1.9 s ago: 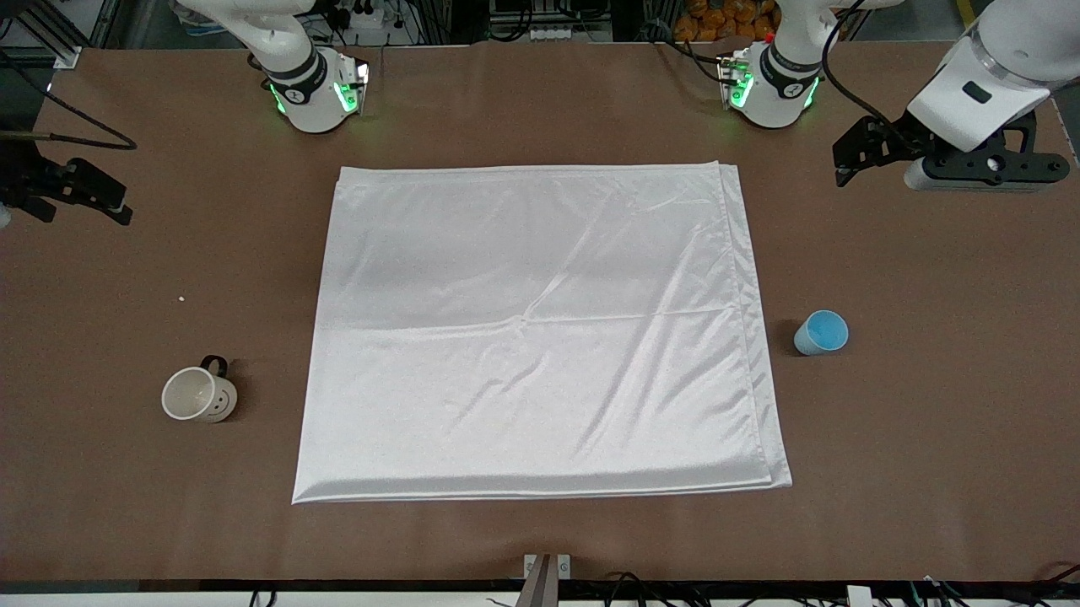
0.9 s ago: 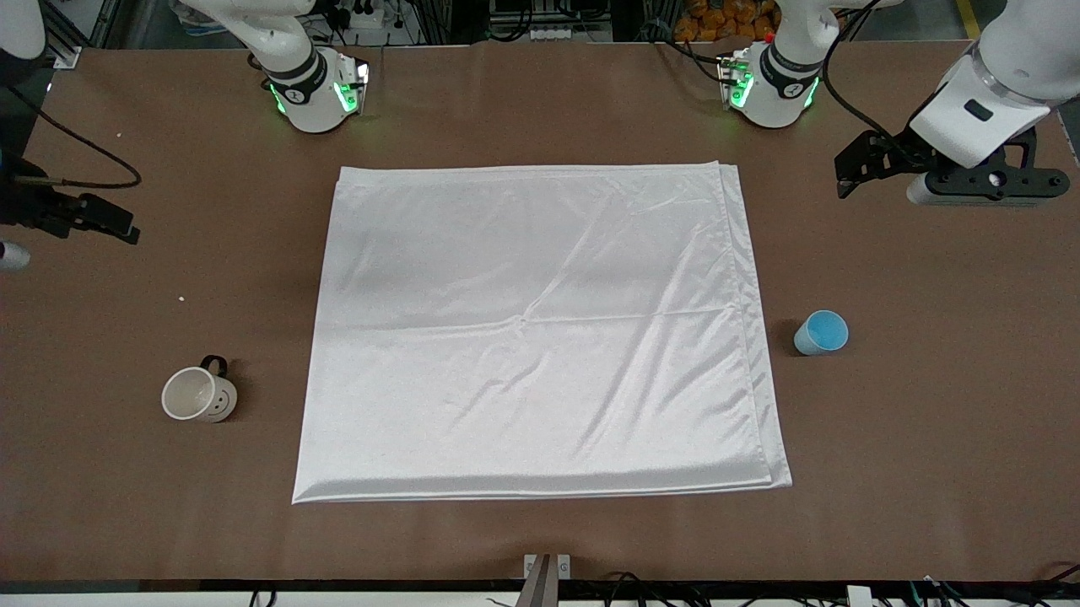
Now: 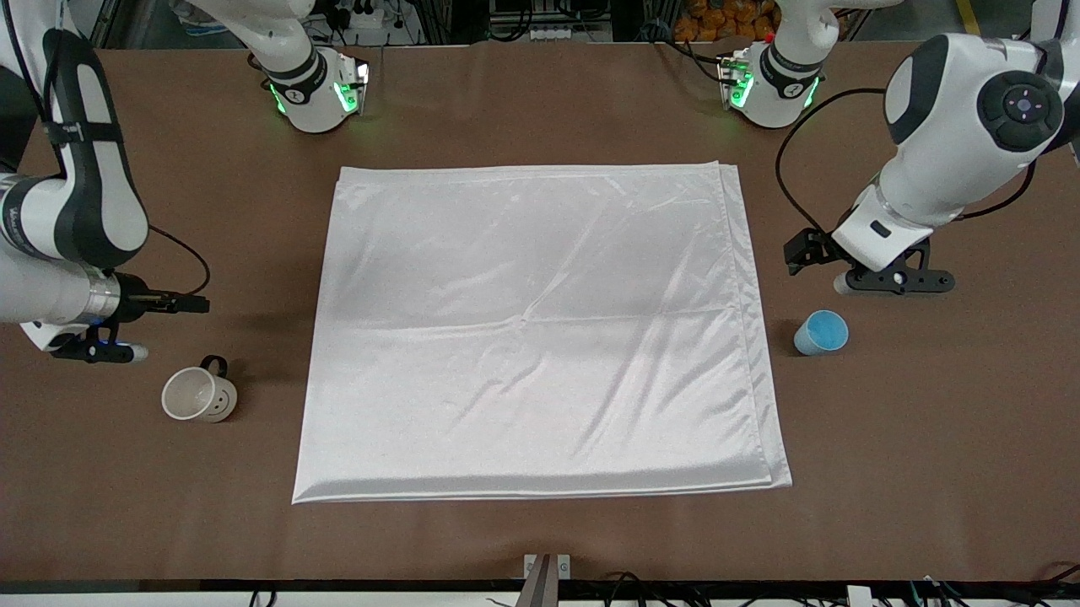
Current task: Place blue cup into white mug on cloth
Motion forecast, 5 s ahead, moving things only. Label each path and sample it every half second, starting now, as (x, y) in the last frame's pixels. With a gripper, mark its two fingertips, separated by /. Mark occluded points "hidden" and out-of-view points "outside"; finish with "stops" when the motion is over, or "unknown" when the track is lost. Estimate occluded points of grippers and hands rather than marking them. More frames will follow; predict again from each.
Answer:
white mug: (199, 393) (199, 393) (199, 393) (199, 395) (198, 402) (201, 411) (207, 421) (285, 421) (398, 402) (489, 368) (511, 357)
robot's left gripper: (793, 271)/(851, 273) (783, 307)/(837, 308) (778, 330)/(828, 331) (783, 343)/(831, 344) (777, 345)/(825, 346) (775, 345)/(822, 346) (780, 347)/(827, 348) (784, 339)/(832, 340) (781, 335)/(828, 336) (792, 336)/(819, 336) (801, 338)/(803, 338)
robot's right gripper: (157, 302)/(204, 305) (182, 330)/(222, 331) (187, 355)/(228, 354) (188, 370)/(229, 369) (198, 375)/(224, 375) (206, 381)/(209, 381) (209, 391)/(212, 391) (298, 393)/(301, 393) (408, 376)/(412, 376) (492, 342)/(495, 342) (512, 334)/(515, 334)

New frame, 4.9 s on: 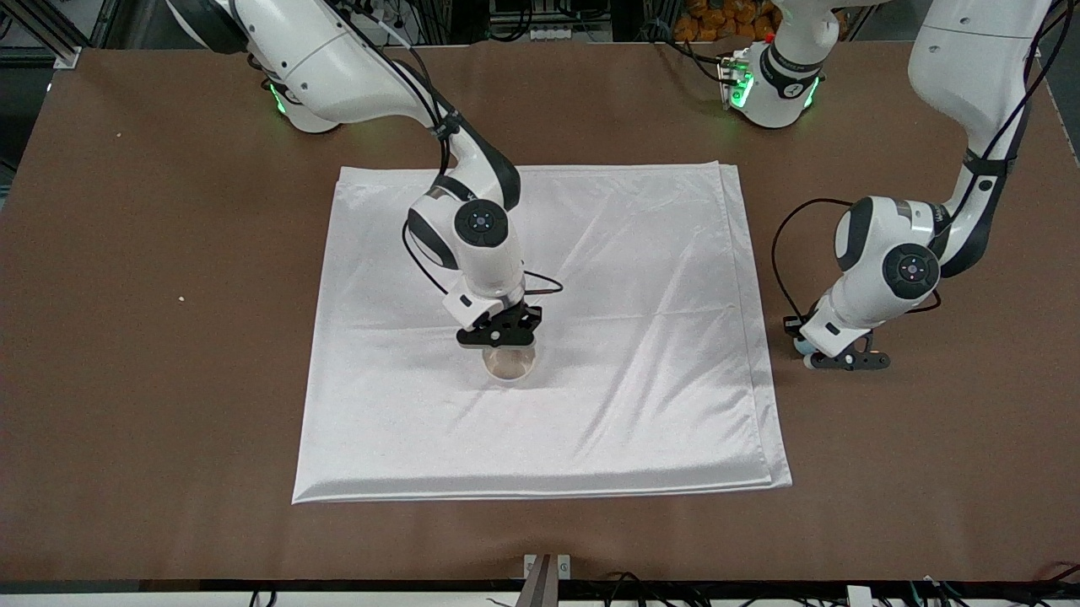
blue cup: (820, 337) (827, 347) hidden hidden (764, 323) (683, 304) (612, 296) (562, 309) (537, 328) (528, 346) (521, 347)
robot's left gripper: (802, 337)/(803, 337) (809, 348)/(811, 348) (808, 348)/(811, 348) (789, 330)/(792, 330) (754, 319)/(757, 320) (663, 291)/(666, 292) (587, 285)/(589, 287) (542, 301)/(544, 302) (508, 317)/(510, 318) (509, 333)/(511, 335) (503, 335)/(505, 337)
robot's right gripper: (507, 334)/(511, 334) (514, 334)/(518, 334) (505, 328)/(534, 331) (503, 308)/(549, 312) (474, 319)/(523, 324) (379, 362)/(429, 364) (275, 363)/(330, 360) (205, 315)/(265, 314) (111, 262)/(180, 262) (66, 252)/(137, 253) (63, 244)/(134, 246)

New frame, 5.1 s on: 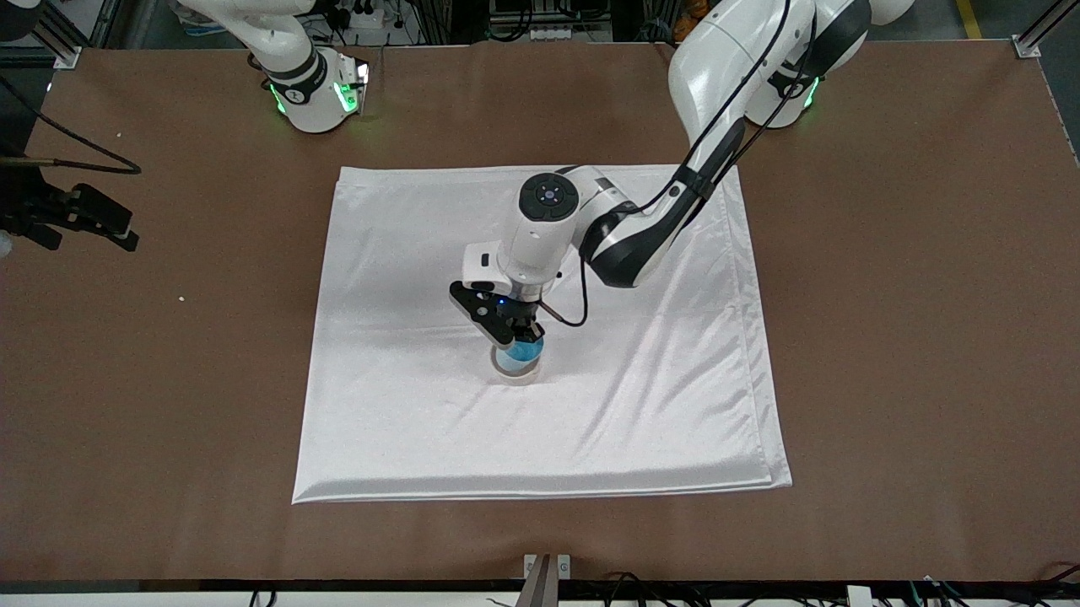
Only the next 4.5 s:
robot's left gripper: (502, 334)/(504, 336) (504, 334)/(505, 336) (498, 328)/(514, 343) (487, 322)/(522, 356) (527, 303)/(580, 331) (618, 250)/(684, 268) (687, 187)/(758, 192) (753, 187)/(821, 182) (776, 190)/(843, 183) (791, 189)/(863, 185)
robot's right gripper: (62, 243)/(132, 244) (40, 239)/(112, 241) (26, 238)/(97, 242) (26, 238)/(97, 242) (23, 238)/(95, 242) (20, 238)/(91, 242) (11, 237)/(82, 242) (19, 238)/(88, 243) stops

